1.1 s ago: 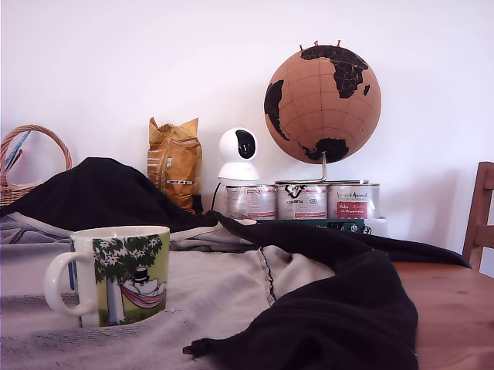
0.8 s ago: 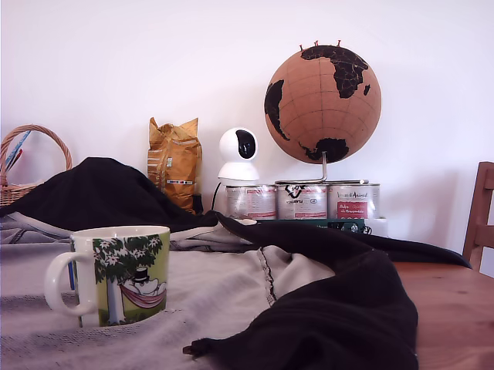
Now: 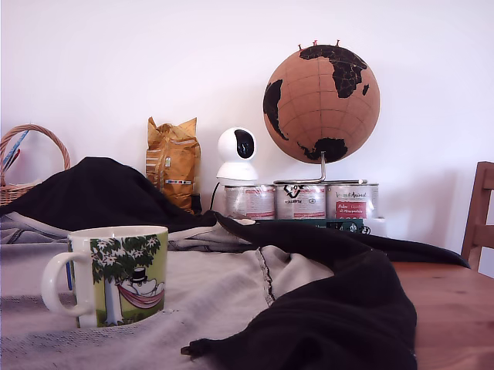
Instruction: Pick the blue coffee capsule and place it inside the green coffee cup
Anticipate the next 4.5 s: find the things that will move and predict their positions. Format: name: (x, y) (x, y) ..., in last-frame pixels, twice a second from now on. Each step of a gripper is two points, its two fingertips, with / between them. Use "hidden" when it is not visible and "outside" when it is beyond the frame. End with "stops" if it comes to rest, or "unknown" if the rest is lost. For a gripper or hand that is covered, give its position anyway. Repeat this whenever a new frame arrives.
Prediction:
blue coffee capsule: (83, 272) (83, 272) (83, 272) (83, 272) hidden (112, 180) (120, 194) (127, 205) hidden hidden
gripper: outside outside/(9, 220) (34, 234)/(72, 232) (68, 266)/(102, 264) (86, 266)/(101, 264) (117, 182)/(126, 175) (144, 180)/(153, 171) (131, 213)/(141, 205) (131, 187)/(154, 167) (78, 114)/(97, 108)

